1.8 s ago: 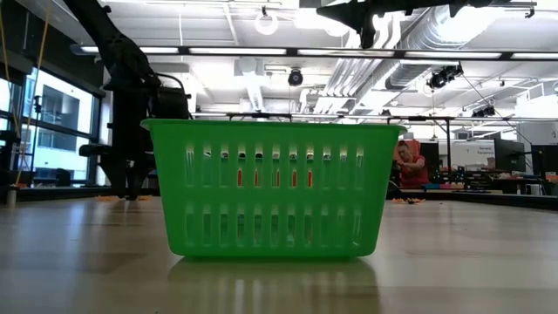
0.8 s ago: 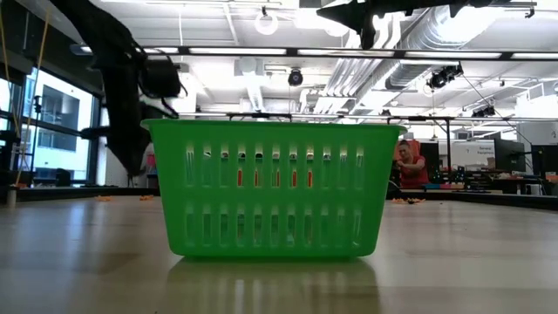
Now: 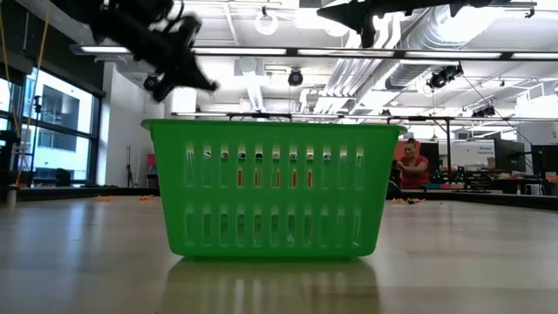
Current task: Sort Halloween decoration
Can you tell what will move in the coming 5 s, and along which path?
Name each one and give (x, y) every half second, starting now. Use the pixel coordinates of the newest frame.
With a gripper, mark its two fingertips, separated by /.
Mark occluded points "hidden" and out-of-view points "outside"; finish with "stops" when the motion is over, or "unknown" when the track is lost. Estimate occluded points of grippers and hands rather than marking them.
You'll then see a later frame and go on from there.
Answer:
black spider ring: (159, 101) (201, 70) (243, 39) (277, 15) hidden hidden hidden hidden hidden hidden hidden
robot's left gripper: (215, 90)/(215, 90) outside outside (281, 49)/(281, 49) (281, 163)/(281, 163) (278, 173)/(281, 172) (258, 76)/(265, 64) outside outside outside outside
robot's right gripper: outside/(317, 14) outside outside outside outside outside outside outside outside (336, 56)/(343, 69) (407, 167)/(422, 170)

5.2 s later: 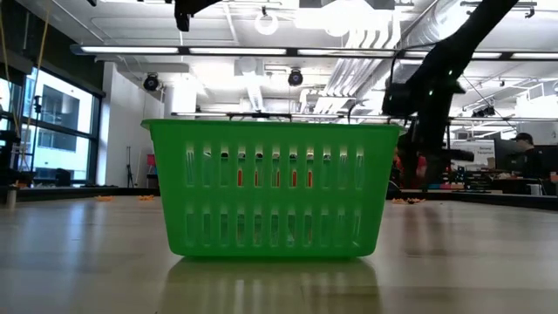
black spider ring: (410, 201) (410, 201) (392, 160) (363, 90) (334, 20) hidden (281, 59) hidden hidden hidden hidden
robot's right gripper: (408, 188)/(423, 191) (410, 201)/(422, 202) (407, 200)/(412, 201) (401, 170)/(401, 170) (338, 34)/(338, 34) outside (309, 18)/(309, 18) (283, 133)/(283, 133) (284, 170)/(284, 170) (285, 177)/(285, 177) (284, 177)/(290, 180)

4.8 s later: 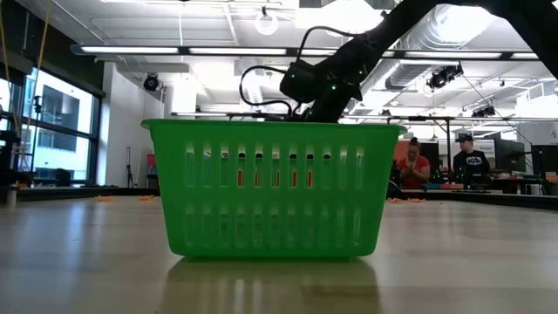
robot's left gripper: outside outside outside outside (232, 1)/outside (125, 31)/(109, 1) outside outside outside outside outside
robot's right gripper: (286, 178)/(287, 179) (279, 159)/(291, 166) (321, 87)/(328, 97) outside outside outside/(334, 2) (334, 6)/(335, 20) (335, 8)/(335, 22) stops

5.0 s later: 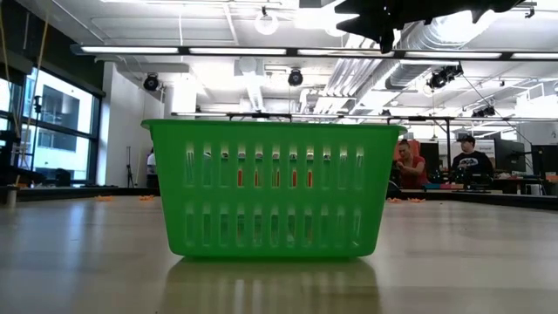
robot's right gripper: (335, 12)/(336, 26) (335, 13)/(336, 27) (335, 15)/(337, 28) (335, 15)/(337, 28) (335, 16)/(337, 29) (335, 19)/(337, 31) (335, 20)/(337, 33) (335, 22)/(338, 35) (335, 22)/(338, 35) (335, 23)/(338, 35) (336, 27)/(339, 39)

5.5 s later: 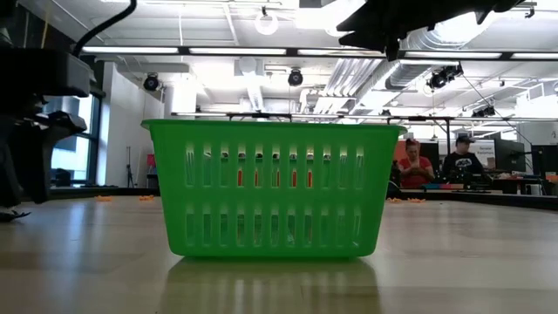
black bat ring: (10, 215) (15, 215) (16, 215) (16, 215) (20, 213) (30, 203) (40, 183) (152, 152) hidden hidden hidden
robot's left gripper: (40, 202)/(12, 206) (45, 206)/(18, 212) (23, 201)/outside (22, 216)/outside (26, 222)/outside (30, 220)/(20, 222) (46, 186)/(46, 186) (156, 155)/(156, 153) (177, 177)/(181, 173) (180, 200)/(190, 194) (177, 205)/(188, 200)
robot's right gripper: (336, 30)/(340, 42) (337, 33)/(340, 45) (338, 35)/(341, 46) (338, 35)/(341, 47) (338, 37)/(341, 48) (338, 37)/(341, 48) (338, 37)/(341, 48) (338, 37)/(341, 49) (339, 40)/(342, 52) (339, 41)/(343, 53) (341, 46)/(344, 58)

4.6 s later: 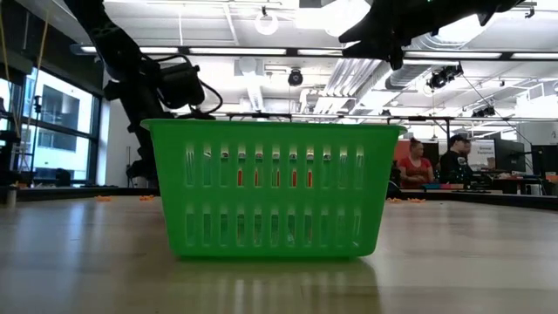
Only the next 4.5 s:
robot's left gripper: (179, 200)/(189, 195) (176, 209)/(186, 204) (176, 209)/(181, 208) (190, 176)/(191, 176) (247, 30)/(247, 30) outside outside (285, 128)/(285, 128) (280, 184)/(280, 184) (277, 181)/(283, 178)
robot's right gripper: (340, 42)/(343, 54) (341, 46)/(344, 58) (341, 46)/(344, 58) (341, 49)/(345, 60) (334, 13)/(338, 27) outside outside outside/(336, 1) (334, 1)/(337, 14) (334, 2)/(337, 15)

